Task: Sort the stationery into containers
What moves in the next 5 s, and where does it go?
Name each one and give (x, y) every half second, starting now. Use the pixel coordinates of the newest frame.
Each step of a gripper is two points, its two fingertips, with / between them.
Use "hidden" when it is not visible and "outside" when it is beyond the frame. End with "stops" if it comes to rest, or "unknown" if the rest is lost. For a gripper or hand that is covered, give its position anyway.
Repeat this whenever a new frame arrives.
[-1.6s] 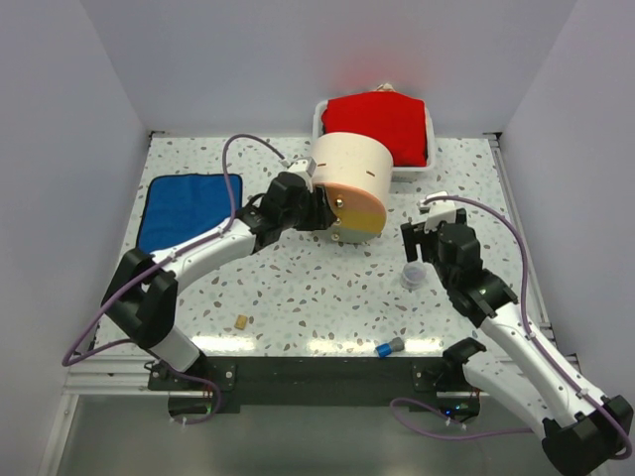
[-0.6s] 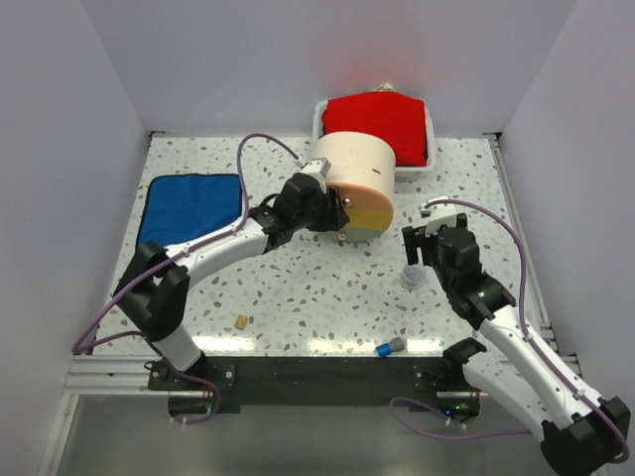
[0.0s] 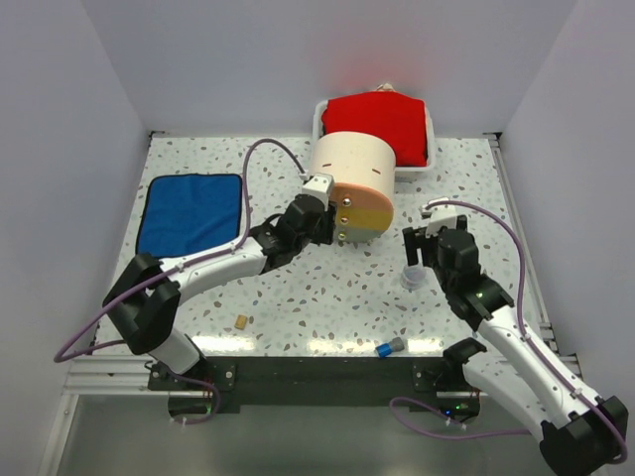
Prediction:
cream rounded drawer organizer: (352, 185) (350, 185) (348, 185) (348, 185) (348, 188) (347, 196) (347, 202) stops
robot's left gripper: (318, 221)/(334, 225) (324, 218)/(340, 224) (336, 220)/(351, 226) (339, 219)/(348, 222) (338, 224)/(346, 226) (333, 247)/(341, 250) (335, 259)/(342, 262) (337, 252)/(344, 256) (334, 253)/(341, 258) (337, 261)/(343, 266) (341, 271)/(356, 286)
robot's right gripper: (411, 239)/(444, 231) (414, 240)/(447, 234) (414, 243)/(448, 237) (414, 246)/(447, 240) (413, 247)/(446, 241) stops

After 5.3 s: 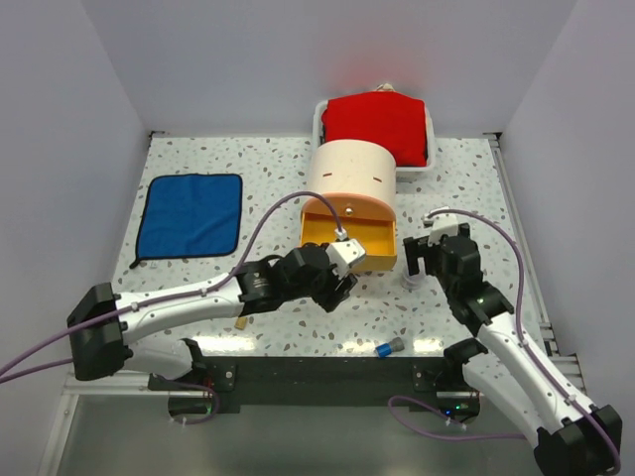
small clear round container: (413, 276) (413, 276) (413, 276) (413, 276) (413, 276) (413, 276) (410, 273) (395, 256) (379, 238) (354, 233) (332, 234)
robot's left gripper: (335, 276)/(349, 295) (293, 203)/(318, 235) (226, 143)/(262, 163) (199, 140)/(237, 151) (200, 141)/(237, 152) (201, 141)/(239, 152) (204, 141)/(241, 152) (211, 145)/(246, 156) (213, 148)/(248, 161) (206, 154)/(242, 166) (200, 158)/(235, 169)
robot's right gripper: (411, 250)/(446, 240) (393, 264)/(413, 233) (423, 265)/(432, 233) (423, 290)/(423, 257) (418, 283)/(418, 252) (413, 286)/(411, 256) (414, 282)/(413, 263) (429, 257)/(431, 233) (397, 225)/(401, 201) (357, 238)/(358, 215) (333, 237)/(333, 215)

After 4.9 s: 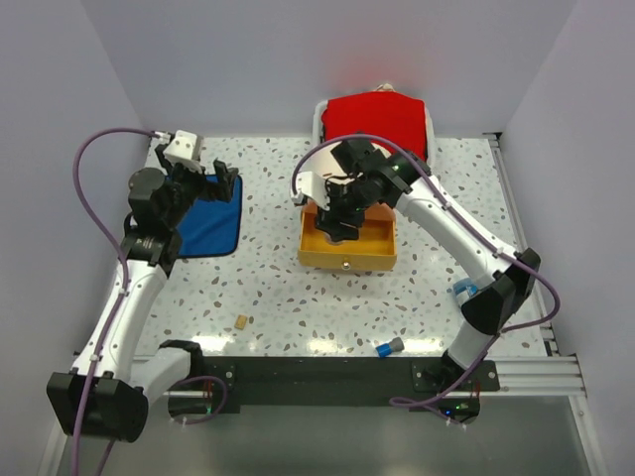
small clear round container: (332, 234) hidden hidden hidden hidden (321, 241) stops
robot's left gripper: (201, 158)/(236, 168) (195, 160)/(231, 170) (197, 163)/(232, 172) (202, 163)/(235, 172) (202, 163)/(235, 172) (204, 163)/(236, 172) (204, 160)/(237, 168) (211, 156)/(241, 163) stops
robot's right gripper: (334, 237)/(334, 214) (323, 240)/(323, 220) (319, 242)/(320, 221) (320, 242)/(321, 219) (318, 245)/(320, 220) (337, 228)/(344, 198) (440, 253)/(465, 226) (450, 269)/(478, 254) (447, 280)/(474, 267) (449, 291)/(477, 280) (450, 290)/(478, 279)

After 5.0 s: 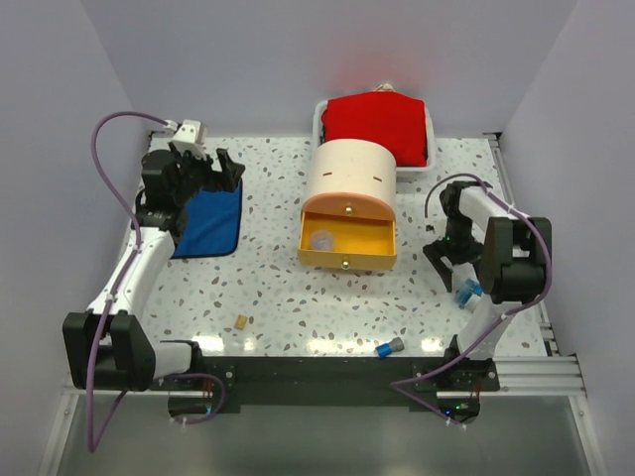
blue-labelled jar: (470, 296) (471, 296) (473, 297) (474, 297) (473, 297) (472, 297) (483, 285) (474, 253) (438, 216) (394, 218) (375, 229)
robot's left gripper: (213, 160)/(243, 166) (214, 160)/(243, 166) (214, 159)/(244, 165) (214, 159)/(244, 165) (214, 155)/(244, 161) (214, 155)/(244, 161) (213, 149)/(243, 155) (215, 147)/(244, 154) (215, 145)/(244, 153) (212, 137)/(242, 147) (210, 137)/(241, 146)
robot's right gripper: (450, 290)/(478, 279) (455, 282)/(481, 267) (463, 294)/(482, 271) (459, 300)/(475, 277) (455, 300)/(468, 279) (456, 307)/(468, 287) (462, 293)/(475, 277) (457, 257)/(480, 242) (430, 208)/(453, 199) (379, 214)/(397, 196) (360, 235)/(374, 213)

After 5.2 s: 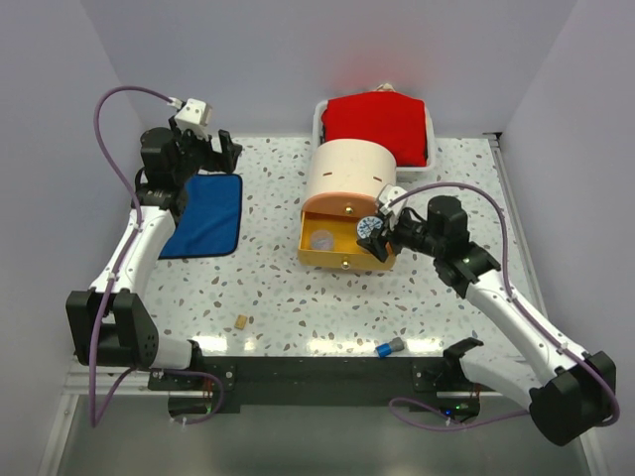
cream rounded drawer organizer: (349, 205) (349, 205) (349, 205) (349, 205) (349, 204) (348, 199) (347, 189) (347, 185) (347, 184) (348, 184) (359, 186)
small clear round container: (321, 241) (321, 241) (321, 241) (321, 241) (321, 240) (320, 234) (319, 214) hidden hidden hidden hidden
robot's left gripper: (210, 137)/(241, 146) (210, 137)/(241, 146) (211, 138)/(241, 147) (210, 138)/(240, 148) (208, 147)/(239, 158) (208, 150)/(239, 160) (209, 150)/(239, 160) (209, 151)/(239, 161) (239, 163)/(273, 176) (289, 197)/(321, 206) (316, 199)/(337, 207)
robot's right gripper: (358, 239)/(372, 217) (358, 240)/(372, 220) (354, 243)/(375, 215) (366, 245)/(374, 225) (366, 273)/(366, 273) (352, 259)/(352, 259) (346, 236)/(346, 236) (351, 217)/(351, 217) (351, 225)/(365, 205) (425, 193)/(468, 184) (442, 208)/(485, 209)

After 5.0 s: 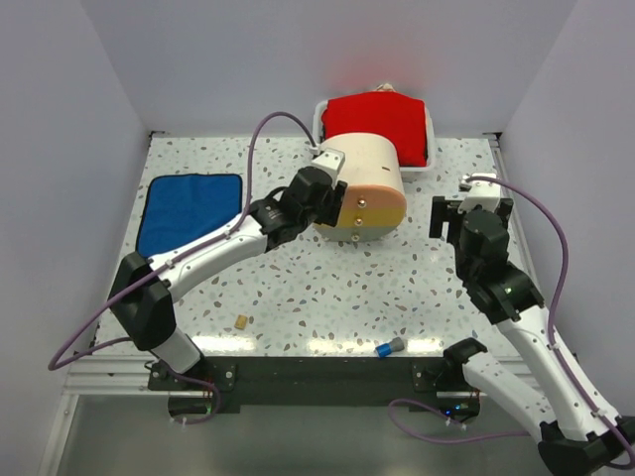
robot's left gripper: (317, 200)/(338, 208) (308, 215)/(332, 228) (368, 197)/(392, 211) (365, 202)/(387, 211) (350, 198)/(371, 202) (349, 200)/(369, 203) (355, 205)/(367, 206) (358, 201)/(366, 202) (361, 217)/(369, 218) (358, 232)/(376, 237) (340, 234)/(369, 263)
robot's right gripper: (442, 209)/(485, 210) (440, 213)/(482, 214) (446, 214)/(487, 218) (436, 214)/(478, 217) (428, 209)/(469, 212) (425, 209)/(465, 213) (425, 210)/(464, 214) (423, 210)/(462, 215) (425, 210)/(464, 215) (426, 218)/(465, 223) (430, 229)/(470, 228)

